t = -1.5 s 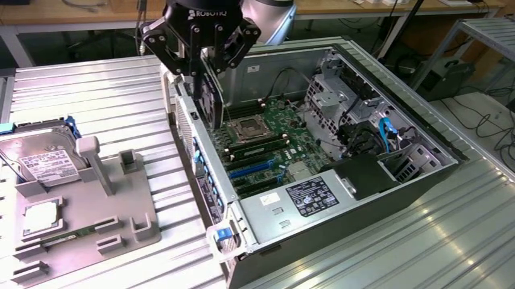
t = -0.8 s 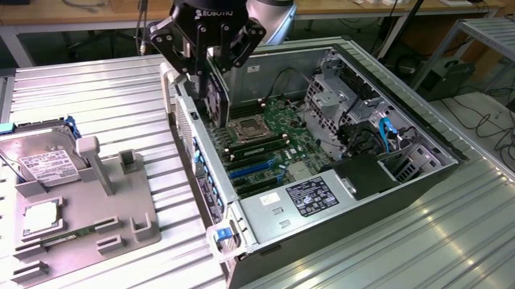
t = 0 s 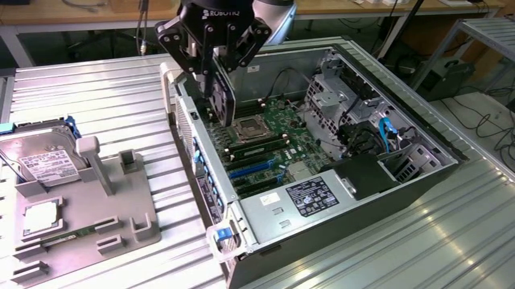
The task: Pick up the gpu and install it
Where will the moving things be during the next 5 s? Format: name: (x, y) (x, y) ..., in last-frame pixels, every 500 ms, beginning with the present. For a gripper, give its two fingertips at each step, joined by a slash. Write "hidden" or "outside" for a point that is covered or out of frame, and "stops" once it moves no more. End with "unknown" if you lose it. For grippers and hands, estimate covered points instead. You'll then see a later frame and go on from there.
graphics card with fan: (214, 88) (218, 88) (222, 87) (227, 86) (231, 86) (237, 85) (243, 84) (249, 83) (256, 82) (263, 81) (269, 80)
gripper: (220, 91)/(207, 93) (223, 91)/(211, 93) (227, 91)/(215, 93) (231, 90)/(218, 92) (234, 89)/(222, 91) (239, 89)/(227, 91) (245, 88)/(233, 90) (252, 87)/(240, 89) (258, 86)/(247, 88) (264, 85)/(253, 87) (271, 84)/(260, 86)

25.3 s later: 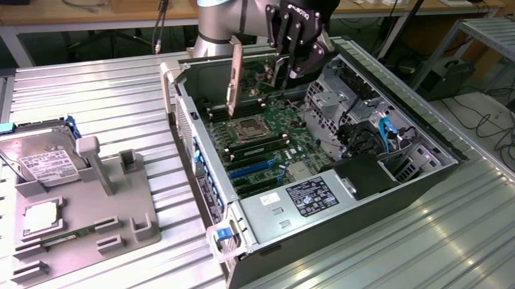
graphics card with fan: (278, 75) (277, 78) (276, 80) (275, 83) (275, 86) (274, 88) (274, 90) (273, 92) (273, 94) (272, 96) (271, 99)
gripper: (280, 80)/(287, 87) (280, 82)/(287, 88) (279, 84)/(286, 91) (279, 88)/(285, 95) (278, 91)/(283, 98) (277, 93)/(283, 100) (277, 95)/(282, 102) (276, 96)/(282, 103) (276, 97)/(282, 104) (275, 100)/(281, 107) (275, 102)/(280, 109)

